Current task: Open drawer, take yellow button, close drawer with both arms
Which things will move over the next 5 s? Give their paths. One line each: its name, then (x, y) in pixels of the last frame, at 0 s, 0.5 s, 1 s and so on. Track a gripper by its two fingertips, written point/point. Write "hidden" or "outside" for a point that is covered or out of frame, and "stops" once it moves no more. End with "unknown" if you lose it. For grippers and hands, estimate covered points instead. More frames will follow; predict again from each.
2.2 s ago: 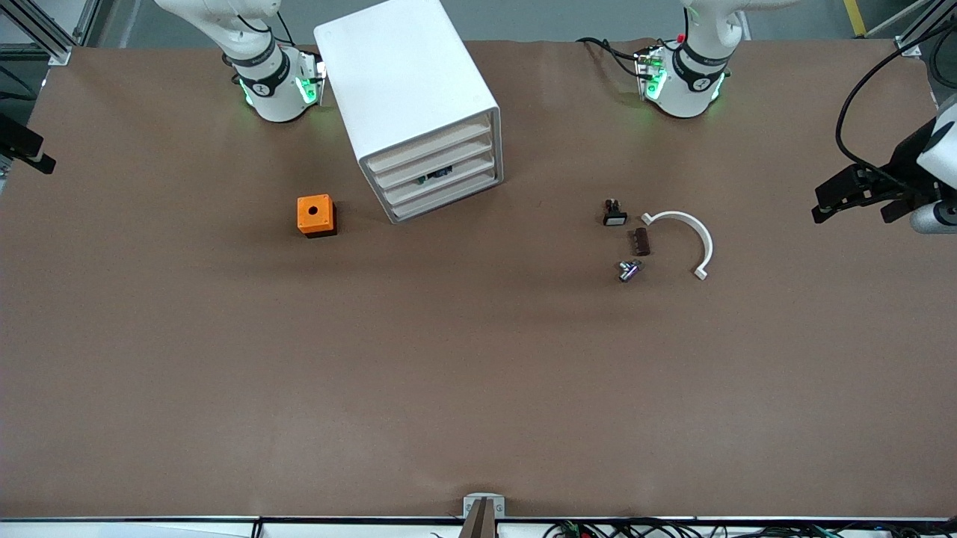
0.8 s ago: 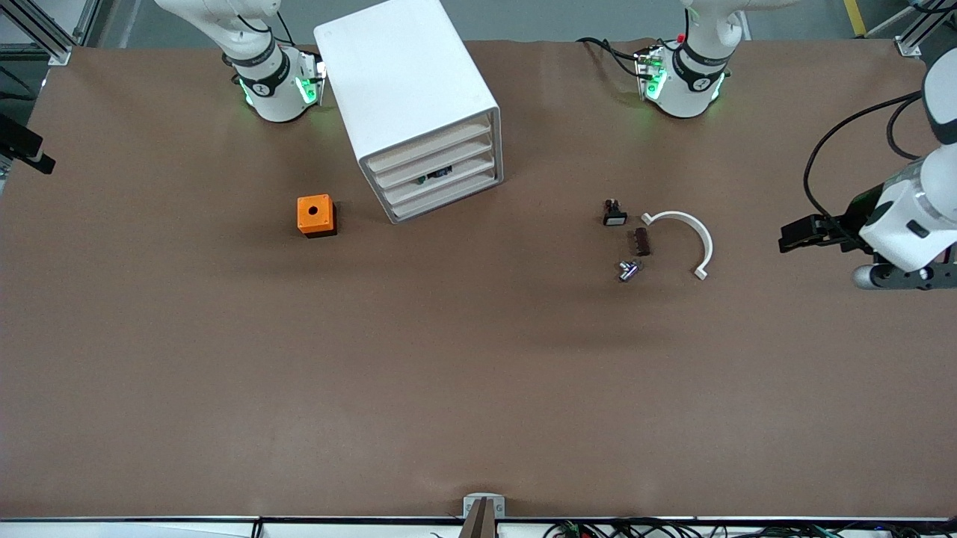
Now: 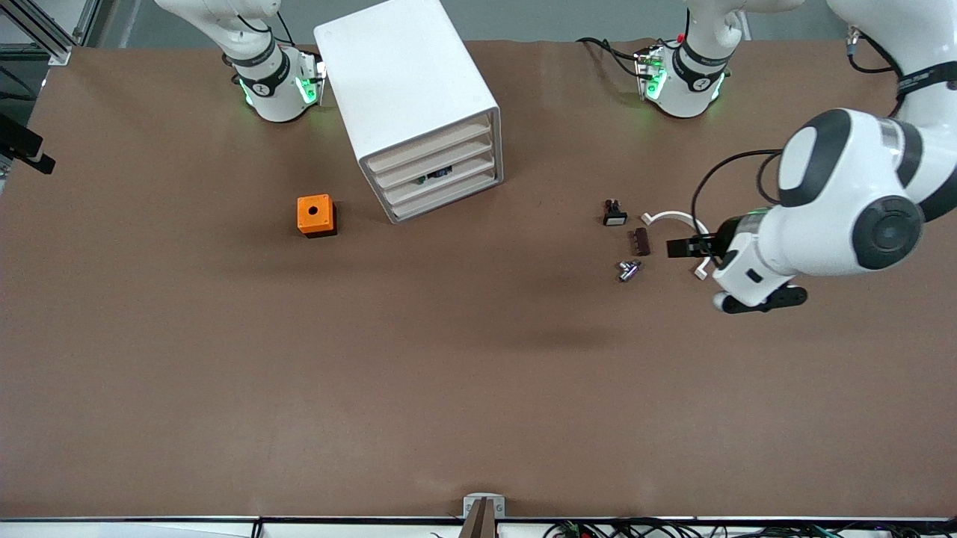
robot's left gripper: (672, 247)/(721, 241) (607, 235)/(652, 220) (561, 245)/(595, 212) (521, 236)/(544, 195) (501, 213)/(514, 172) (490, 195)/(495, 159) (480, 171)/(483, 141) (470, 143)/(472, 126) (467, 132)/(469, 118) (466, 123)/(466, 118) (467, 123)/(467, 119)
robot's right gripper: outside/(50, 168) outside/(50, 168) outside/(50, 168) outside/(50, 168) outside/(50, 168) outside/(50, 168) outside/(49, 168) outside/(49, 168) outside/(48, 168) outside/(46, 169) (15, 211)/(75, 214)

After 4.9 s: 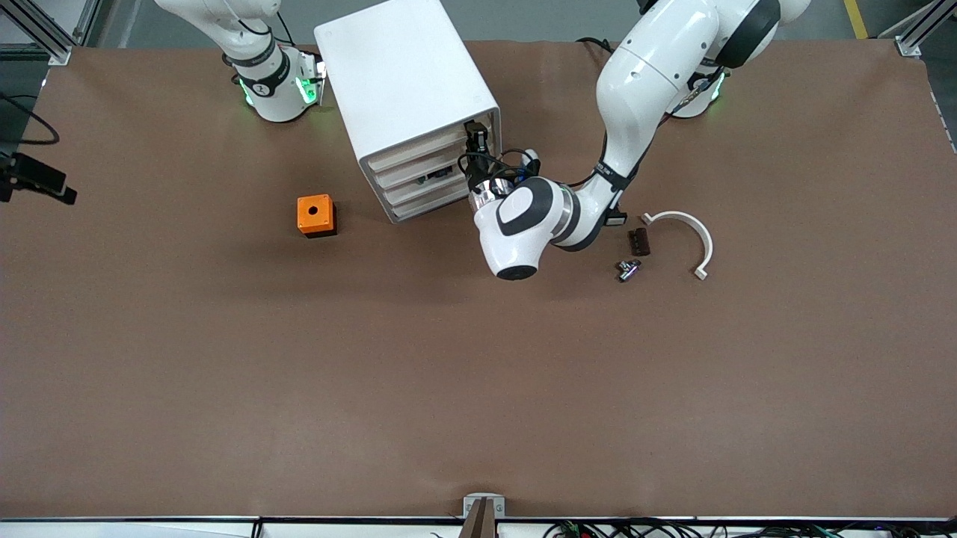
white drawer: (411, 99) (417, 113) (425, 134) (430, 146) (435, 159) (438, 167) stops
yellow button with black body: hidden hidden (431, 150) (437, 162) (442, 174) (446, 182) (446, 182) (446, 182) (446, 183) (441, 188) (399, 204)
robot's left gripper: (466, 122)/(467, 119) (469, 132)/(469, 127) (478, 163)/(478, 157) (487, 190)/(487, 183) (492, 199)/(492, 188) (490, 223)/(496, 190) (487, 243)/(506, 201) (496, 257)/(522, 215) (511, 281)/(541, 247) (536, 292)/(572, 265) (549, 300)/(589, 276)
robot's right gripper: (10, 196)/(71, 199) (36, 238)/(91, 242) (16, 237)/(67, 249) (115, 223)/(154, 256) (246, 155)/(275, 196) (351, 144)/(375, 184) (404, 162)/(426, 200) (430, 165)/(452, 201) (437, 166)/(458, 199) (445, 176)/(455, 192) (400, 191)/(413, 208)

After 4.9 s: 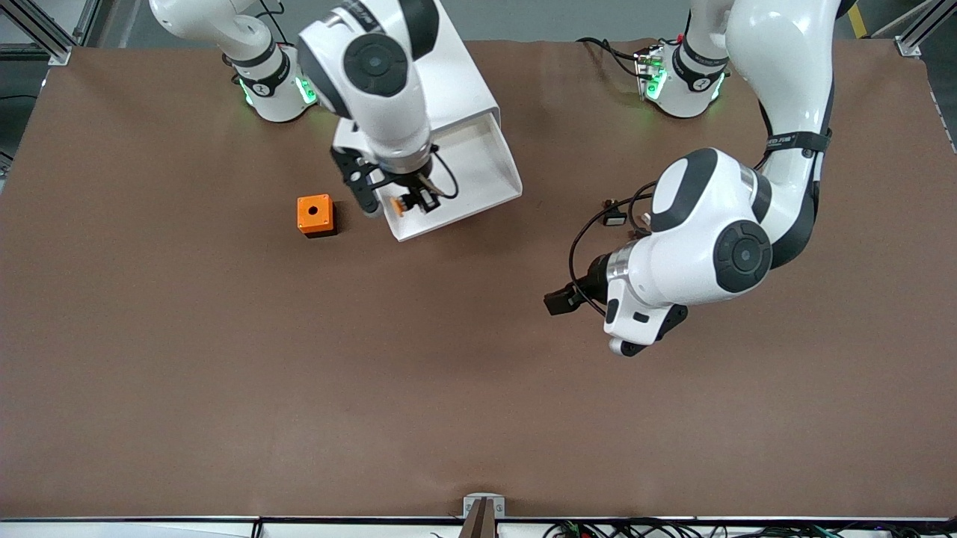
white drawer: (438, 167) (438, 167) (438, 167) (438, 167) (438, 167) (438, 167) (436, 162) (433, 154) (427, 140) (419, 118) (413, 103)
yellow button with black body: (411, 200) (305, 234) (198, 268) (121, 297) (140, 307) (154, 316) stops
robot's left gripper: (549, 300)/(588, 275) (535, 300)/(579, 280) (531, 303)/(573, 280) (496, 277)/(538, 260) (476, 261)/(520, 246) (457, 242)/(501, 230) (450, 235)/(494, 224) (440, 223)/(483, 212) (424, 204)/(467, 195) (415, 188)/(456, 179) (408, 175)/(449, 166)
robot's right gripper: (411, 189)/(422, 206) (281, 227)/(301, 240) (159, 266)/(180, 271) (112, 289)/(133, 292) (133, 302)/(151, 304) (147, 311)/(165, 313) (144, 315)/(168, 318) (118, 309)/(158, 313) (76, 272)/(123, 276) (19, 233)/(74, 237) (4, 222)/(61, 227)

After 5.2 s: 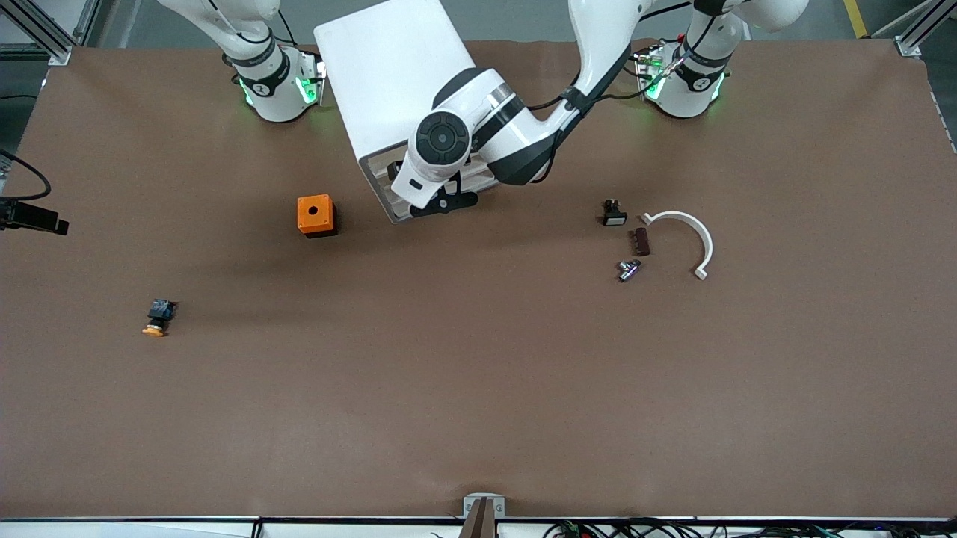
robot's left gripper: (407, 171)/(448, 163) (404, 167)/(444, 158) (404, 168)/(444, 159) (416, 192)/(457, 179) (460, 241)/(500, 221) (512, 282)/(549, 257) (570, 293)/(610, 271) (664, 247)/(714, 241) (727, 211)/(779, 215) (751, 186)/(804, 191) (764, 174)/(821, 179)
robot's right gripper: (5, 224)/(63, 228) outside/(54, 229) outside/(9, 188) outside/(24, 169) outside/(25, 153) outside/(18, 139) outside/(8, 134) outside/(22, 126) outside/(53, 119) outside/(53, 121) outside/(44, 128)

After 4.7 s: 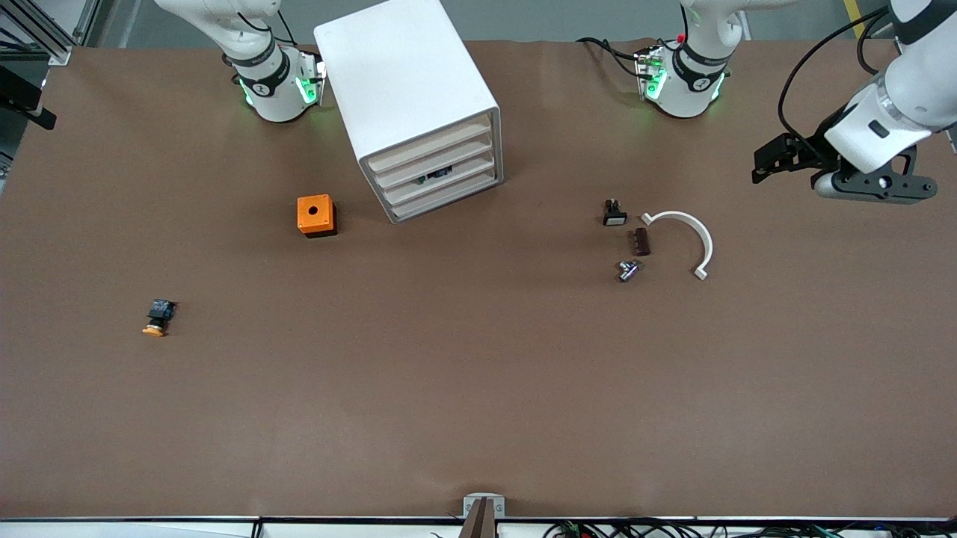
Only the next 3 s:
robot's left gripper: (755, 179)/(809, 184) (772, 173)/(830, 178) (794, 198)/(857, 202) (804, 209)/(869, 211) stops

